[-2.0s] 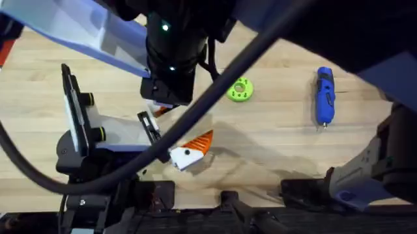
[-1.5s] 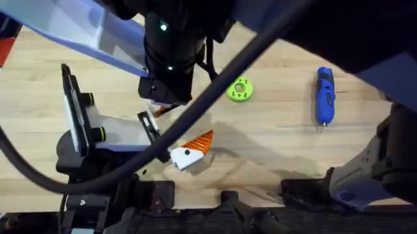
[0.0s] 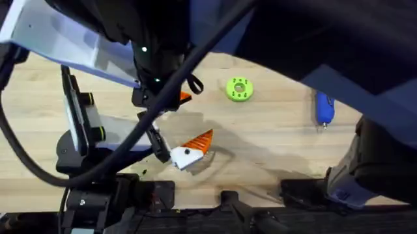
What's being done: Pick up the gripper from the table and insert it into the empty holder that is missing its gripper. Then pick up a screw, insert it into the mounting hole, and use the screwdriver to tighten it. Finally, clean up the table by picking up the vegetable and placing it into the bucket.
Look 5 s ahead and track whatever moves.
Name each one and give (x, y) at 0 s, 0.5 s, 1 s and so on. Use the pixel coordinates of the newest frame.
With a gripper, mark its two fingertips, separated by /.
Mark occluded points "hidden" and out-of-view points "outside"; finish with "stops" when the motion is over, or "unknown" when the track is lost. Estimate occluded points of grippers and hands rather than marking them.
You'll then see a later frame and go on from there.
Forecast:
left gripper: (192, 97)/(212, 129) (192, 97)/(212, 129) (192, 97)/(212, 129) (192, 97)/(212, 130) (192, 98)/(212, 130) (192, 98)/(212, 130) (194, 100)/(210, 127) (198, 107)/(205, 118) (201, 111)/(202, 113) stops
right gripper: (158, 99)/(162, 101) (158, 99)/(162, 101) (175, 93)/(191, 87) (193, 86)/(220, 73) (231, 79)/(272, 68) (278, 76)/(326, 74) (290, 77)/(338, 78) (305, 74)/(351, 81) (313, 72)/(355, 85) (313, 76)/(351, 87) (311, 82)/(347, 90)

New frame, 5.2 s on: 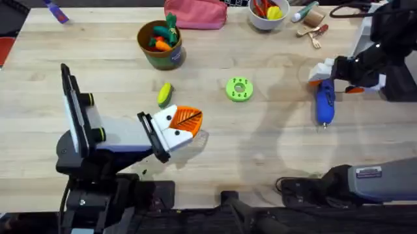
blue electric screwdriver: (325, 97) (325, 97) (325, 96) (331, 65) (305, 5) (229, 3) (192, 12) (176, 27) (161, 44) (152, 49) (144, 56)
right gripper: (309, 84)/(345, 92) (306, 89)/(338, 94) (315, 88)/(335, 94) (323, 56)/(343, 61) outside outside outside (160, 0)/(158, 3) (145, 16)/(137, 27) (143, 36)/(136, 53) (137, 43)/(130, 64)

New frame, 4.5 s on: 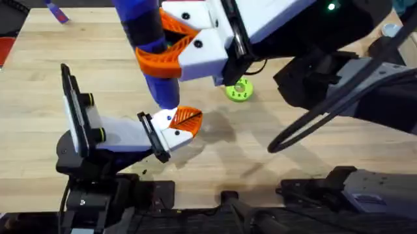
blue electric screwdriver: (152, 49) (144, 56) (141, 58) (140, 60) (137, 60) (124, 41) (183, 33) (265, 35) (293, 60) (295, 75) (293, 78)
right gripper: (143, 36)/(136, 53) (137, 43)/(130, 64) (135, 46)/(128, 67) (134, 47)/(128, 68) (132, 48)/(125, 70) (102, 10)/(88, 23) (162, 2)/(150, 9) (257, 11)/(243, 33) (282, 47)/(275, 65) (285, 65)/(281, 87) (286, 63)/(289, 88)

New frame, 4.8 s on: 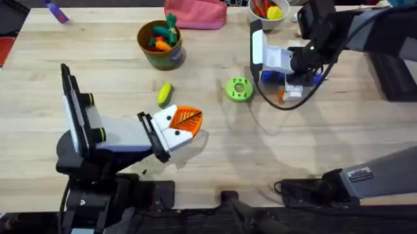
yellow and green toy corn: (165, 95) (165, 95) (165, 95) (165, 95) (165, 95) (165, 95) (165, 95) (162, 95) (162, 75) (139, 26) (145, 31)
left gripper: (201, 111)/(202, 113) (184, 99)/(197, 108) (167, 88)/(193, 103) (147, 81)/(183, 98) (121, 83)/(166, 92) (124, 86)/(168, 93) (143, 92)/(176, 98) (157, 97)/(168, 100) (155, 74)/(168, 77) (133, 24)/(147, 27) (137, 30)/(152, 33)
right gripper: (285, 66)/(281, 96) (287, 59)/(302, 75) (289, 51)/(323, 55) (288, 53)/(335, 49) (283, 70)/(331, 68) (281, 77)/(329, 75) stops

